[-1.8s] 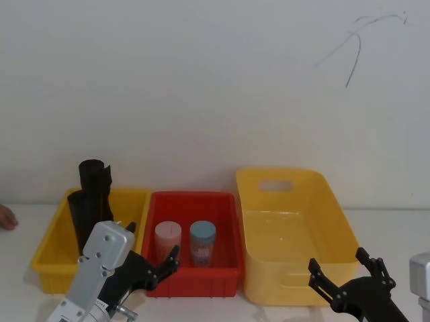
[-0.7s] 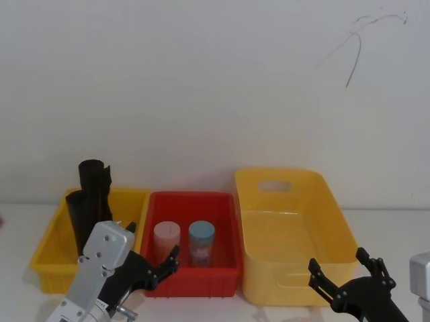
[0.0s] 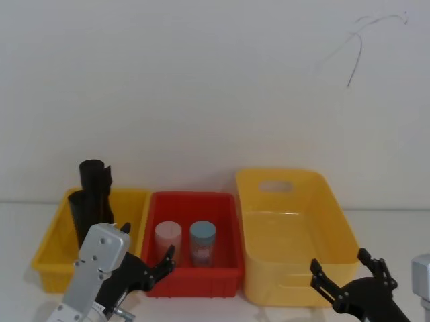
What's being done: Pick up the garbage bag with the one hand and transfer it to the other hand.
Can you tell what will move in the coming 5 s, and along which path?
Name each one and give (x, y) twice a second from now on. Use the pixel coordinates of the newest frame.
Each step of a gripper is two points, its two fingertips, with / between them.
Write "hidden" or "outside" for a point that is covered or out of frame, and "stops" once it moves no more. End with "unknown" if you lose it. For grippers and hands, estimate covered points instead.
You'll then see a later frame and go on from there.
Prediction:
robot's left gripper: (127, 226)/(169, 249) (104, 227)/(149, 248) (98, 227)/(143, 247) (108, 226)/(149, 246) (92, 230)/(136, 249) (69, 231)/(116, 247) (53, 228)/(101, 241) (53, 221)/(99, 232) (49, 213)/(95, 223) (43, 207)/(89, 215) (48, 206)/(93, 213)

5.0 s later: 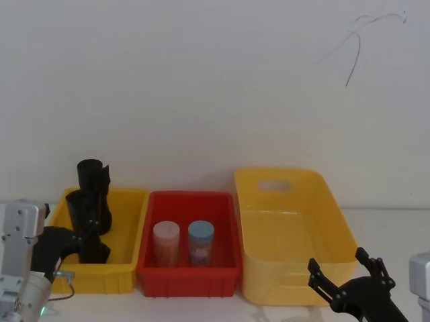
black garbage bag roll: (88, 228) (88, 228) (88, 228) (91, 228) (93, 221) (104, 189) (141, 172) (182, 160) (229, 165) (269, 175) (280, 182)
robot's left gripper: (48, 206)/(93, 213) (53, 203)/(97, 209) (64, 200)/(106, 206) (77, 199)/(108, 203) (82, 189)/(103, 192) (96, 156)/(117, 162) (133, 132)/(153, 141) (178, 123)/(197, 134) (230, 124)/(247, 138) (274, 136)/(290, 150) (282, 142)/(298, 156)

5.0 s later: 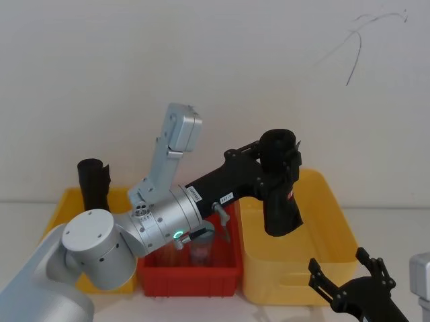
black garbage bag roll: (280, 182) (284, 185) (286, 186) (286, 186) (286, 186) (282, 186) (276, 186) (272, 186) (270, 188) (268, 190) (269, 195)
robot's left gripper: (282, 142)/(298, 156) (284, 145)/(300, 159) (284, 146)/(300, 159) (284, 146)/(300, 159) (284, 146)/(300, 159) (284, 146)/(300, 159) (284, 146)/(300, 159) (279, 141)/(306, 164) (275, 138)/(308, 166) (268, 134)/(303, 164) (246, 134)/(282, 165)
robot's right gripper: (312, 263)/(357, 252) (300, 255)/(346, 237) (271, 250)/(314, 225) (260, 238)/(303, 213) (253, 227)/(295, 202) (245, 218)/(282, 197) (248, 212)/(272, 198) stops

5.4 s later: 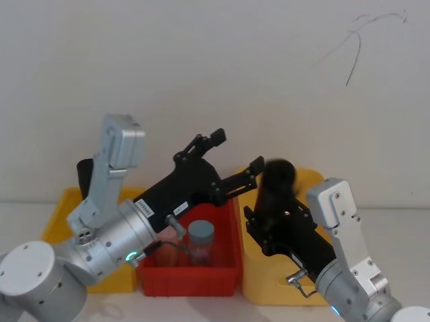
black garbage bag roll: (273, 197) (278, 201) (278, 201) (280, 199) (282, 197) (284, 183) (276, 188) (268, 210) (273, 221) stops
robot's left gripper: (224, 133)/(262, 162) (185, 133)/(226, 161) (130, 144)/(175, 168) (66, 169)/(116, 189) (39, 186)/(90, 203) (31, 191)/(83, 208) (29, 192)/(81, 210) stops
robot's right gripper: (247, 211)/(270, 197) (247, 211)/(270, 197) (247, 211)/(270, 197) (247, 211)/(270, 197) (250, 208)/(274, 195) (258, 193)/(281, 183) (260, 186)/(285, 177) (260, 186)/(296, 173) (248, 189)/(284, 173) (221, 206)/(255, 185) (196, 219)/(226, 191)

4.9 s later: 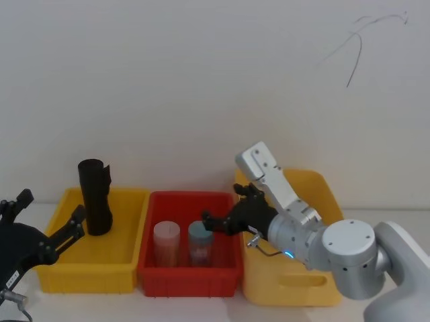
robot's right gripper: (201, 216)/(232, 190) (184, 229)/(210, 197) (180, 239)/(203, 205) (180, 240)/(200, 206) (180, 241)/(198, 206) (183, 239)/(201, 205) (187, 245)/(203, 211) (186, 254)/(202, 220) (183, 254)/(199, 221) (183, 252)/(197, 223) (184, 250)/(196, 225)

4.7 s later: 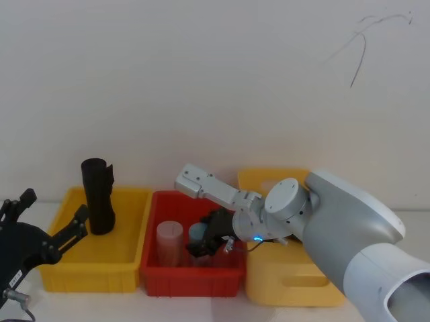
robot's right gripper: (184, 250)/(196, 225) (184, 250)/(196, 225) (183, 244)/(195, 219) (184, 236)/(197, 211) (188, 237)/(202, 212) (189, 237)/(207, 209) (188, 239)/(209, 209) (188, 240)/(209, 210) (188, 240)/(209, 210) (188, 239)/(209, 209) (190, 224)/(214, 198)

